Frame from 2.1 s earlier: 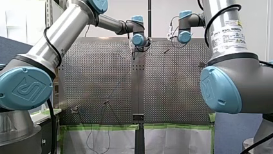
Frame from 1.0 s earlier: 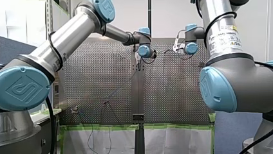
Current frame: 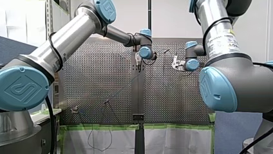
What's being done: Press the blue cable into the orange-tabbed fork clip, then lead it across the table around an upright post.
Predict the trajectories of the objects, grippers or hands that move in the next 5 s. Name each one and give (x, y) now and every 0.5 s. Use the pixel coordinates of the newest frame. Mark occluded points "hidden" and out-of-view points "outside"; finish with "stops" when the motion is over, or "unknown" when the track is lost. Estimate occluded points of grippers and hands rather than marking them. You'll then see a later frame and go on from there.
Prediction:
blue cable: (114, 95) (117, 94) (119, 93) (122, 91) (127, 89) (131, 87) (134, 85) (136, 84) stops
robot's left gripper: (155, 56) (153, 58) (153, 61) (154, 61) (154, 61) (154, 61) (154, 61) (154, 61) (154, 61) (153, 61) (150, 63)
robot's right gripper: (183, 67) (184, 75) (187, 80) (192, 87) (196, 96) (202, 106) (206, 115) (207, 119) (207, 122) stops

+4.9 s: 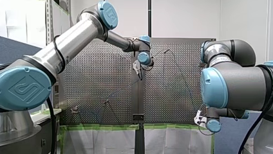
robot's left gripper: (151, 62) (150, 65) (150, 63) (153, 58) (151, 57) (154, 36) (157, 38) (161, 44) (162, 45) (162, 45) (159, 46)

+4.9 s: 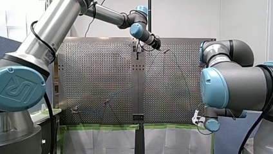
robot's left gripper: (160, 46) (156, 47) (152, 47) (151, 47) (151, 47) (151, 47) (150, 44) (146, 37) (143, 29) (139, 22) (139, 28)

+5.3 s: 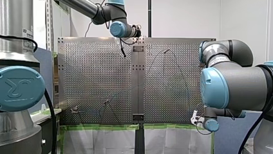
robot's left gripper: (138, 32) (138, 39) (136, 51) (132, 65) (127, 76) (123, 85) (121, 95) (122, 90) (122, 88) stops

